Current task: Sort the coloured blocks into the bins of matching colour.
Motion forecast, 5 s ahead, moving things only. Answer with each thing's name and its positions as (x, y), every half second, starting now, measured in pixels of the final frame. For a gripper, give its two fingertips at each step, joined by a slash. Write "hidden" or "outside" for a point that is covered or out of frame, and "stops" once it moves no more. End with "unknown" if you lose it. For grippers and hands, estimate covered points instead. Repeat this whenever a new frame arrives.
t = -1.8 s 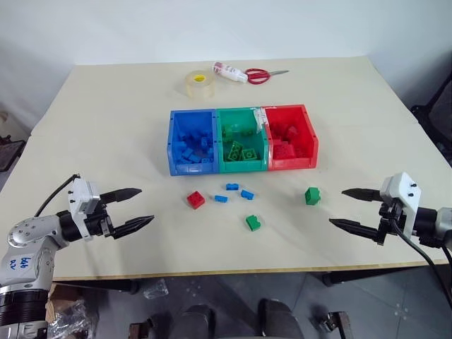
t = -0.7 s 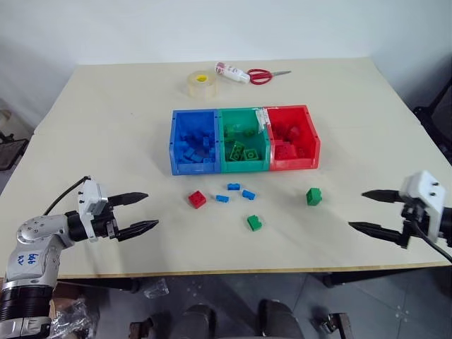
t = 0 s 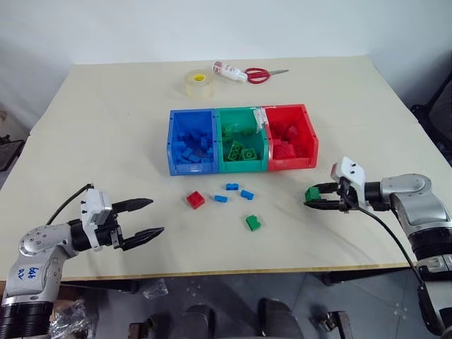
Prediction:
green block: (312, 194) (292, 145) (252, 137) (238, 134) (241, 135) (241, 135) (241, 135) (239, 134) (237, 134) (240, 134) (243, 135)
green block: (253, 222) (250, 222) (247, 222) (249, 222) (251, 222) (250, 218) (248, 214) (242, 182) (229, 163) (227, 155) (230, 155)
left gripper: (154, 201)/(165, 228) (157, 194)/(169, 222) (161, 188)/(173, 216) (161, 187)/(173, 214) (155, 191)/(167, 218) (156, 192)/(168, 219) (156, 192)/(170, 219) (157, 192)/(171, 219) (160, 190)/(173, 217) stops
right gripper: (309, 187)/(304, 203) (291, 140)/(282, 153) (260, 123)/(247, 145) (278, 147)/(268, 177) (340, 197)/(333, 227) (305, 199)/(300, 225) (270, 202)/(267, 222) (239, 174)/(237, 190) (244, 135)/(234, 160) (288, 165)/(279, 193) (288, 195)/(281, 223)

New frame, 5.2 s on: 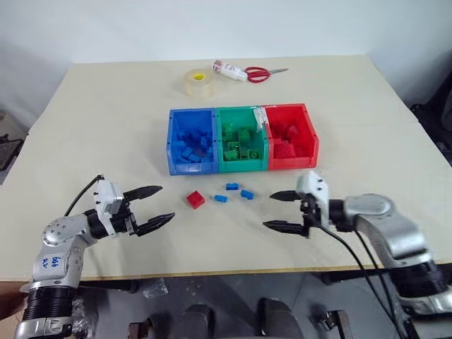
green block: (231, 155) (230, 155) (230, 155) (229, 155) (229, 155) hidden (219, 155) (222, 155) (225, 155) (227, 155) (230, 155)
small blue block: (247, 194) (246, 194) (246, 194) (246, 194) (245, 194) (218, 148) (157, 201) (155, 197) (157, 196) (159, 195) (162, 194)
small blue block: (221, 198) (220, 198) (220, 198) (220, 198) (219, 198) (215, 199) (212, 200) (214, 199) (216, 199) (218, 199) (220, 198)
small blue block: (232, 186) (231, 186) (231, 186) (231, 186) (230, 186) (226, 186) (223, 187) (224, 187) (227, 186) (229, 186) (231, 186)
red block: (196, 200) (194, 200) (194, 200) (194, 200) (194, 200) (189, 201) (186, 203) (188, 202) (190, 201) (192, 200) (194, 200)
left gripper: (163, 187)/(175, 213) (163, 192)/(177, 219) (162, 192)/(177, 218) (162, 192)/(177, 218) (162, 194)/(176, 220) (162, 189)/(177, 215) (163, 184)/(178, 210) (137, 190)/(154, 215) (126, 191)/(144, 210) (143, 191)/(154, 204) (160, 191)/(165, 198)
right gripper: (269, 196)/(262, 223) (247, 186)/(242, 203) (237, 189)/(236, 192) (248, 179)/(241, 201) (243, 189)/(240, 198) (218, 145)/(215, 155) (202, 113)/(184, 140) (265, 165)/(260, 195) (288, 180)/(285, 211) (290, 179)/(286, 210) (293, 179)/(287, 209)

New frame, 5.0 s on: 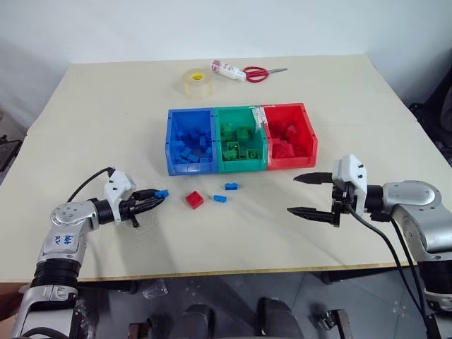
small blue block: (162, 194) (166, 178) (170, 159) (176, 145) (182, 144) (181, 144) (184, 144) (184, 144) hidden (184, 144) (185, 144)
small blue block: (220, 198) (219, 199) (216, 199) (216, 198) (221, 198) (221, 198) (223, 198) (231, 191) (202, 131) (189, 131) (189, 134)
left gripper: (160, 191)/(165, 198) (156, 182)/(163, 194) (151, 170)/(162, 189) (136, 175)/(150, 201) (168, 173)/(180, 202) (218, 181)/(222, 211) (229, 194)/(230, 216) (233, 186)/(237, 196) (201, 127)/(207, 136) (191, 126)/(211, 150) (190, 129)/(210, 150)
right gripper: (293, 179)/(287, 209) (295, 174)/(287, 205) (296, 171)/(287, 202) (295, 170)/(287, 200) (290, 176)/(285, 207) (292, 185)/(285, 216) (296, 187)/(286, 218) (297, 186)/(287, 216) (296, 179)/(287, 209) (295, 176)/(285, 206) (290, 175)/(282, 205)

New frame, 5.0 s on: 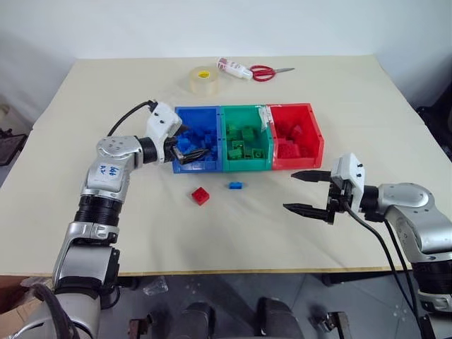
green block: (248, 133) (237, 132) (237, 132) (241, 133) (244, 133) (246, 133) (246, 133) (248, 133) (245, 133) (238, 132) (244, 133)
green block: (235, 154) (225, 153) (225, 153) (228, 153) (232, 153) (233, 153) (234, 153) (236, 153) (232, 153) (226, 153) (231, 153)
small blue block: (185, 144) (174, 145) (174, 144) (177, 144) (181, 143) (183, 143) (184, 143) (185, 144) (182, 143) (175, 144) (180, 143)
small blue block: (189, 134) (179, 137) (179, 136) (182, 136) (186, 135) (188, 135) (189, 135) (190, 135) (186, 135) (180, 136) (185, 135)
small blue block: (236, 185) (227, 186) (227, 186) (230, 186) (232, 186) (234, 186) (240, 169) (205, 131) (196, 133) (190, 133) (195, 133)
red block: (201, 196) (191, 198) (192, 198) (195, 197) (198, 196) (199, 196) (199, 196) (200, 196) (197, 196) (191, 198) (196, 196)
left gripper: (190, 129)/(210, 150) (179, 138)/(194, 162) (182, 162)/(194, 189) (208, 170)/(215, 200) (228, 178)/(233, 204) (238, 181)/(242, 199) (244, 165)/(247, 175) (207, 125)/(214, 136) (188, 117)/(206, 142) (155, 169)/(164, 200) (144, 191)/(153, 223)
right gripper: (290, 175)/(282, 205) (293, 182)/(284, 210) (297, 180)/(287, 210) (299, 182)/(290, 211) (302, 184)/(292, 213) (305, 187)/(292, 216) (305, 186)/(292, 215) (303, 180)/(292, 210) (301, 176)/(290, 206) (297, 180)/(289, 210) (298, 174)/(290, 203)

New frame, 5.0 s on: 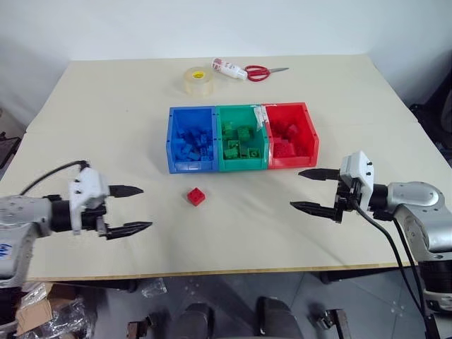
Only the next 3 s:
red block: (196, 196) (210, 180) (228, 159) (258, 133) (280, 127) (278, 130) (277, 130)
left gripper: (144, 191)/(153, 223) (185, 177)/(194, 201) (216, 155)/(224, 173) (253, 129)/(261, 141) (280, 105)/(295, 123) (245, 109)/(260, 136) (198, 132)/(203, 162)
right gripper: (298, 174)/(290, 203) (301, 175)/(292, 204) (306, 177)/(295, 206) (312, 180)/(298, 209) (317, 184)/(301, 213) (314, 179)/(301, 208) (309, 171)/(299, 201)

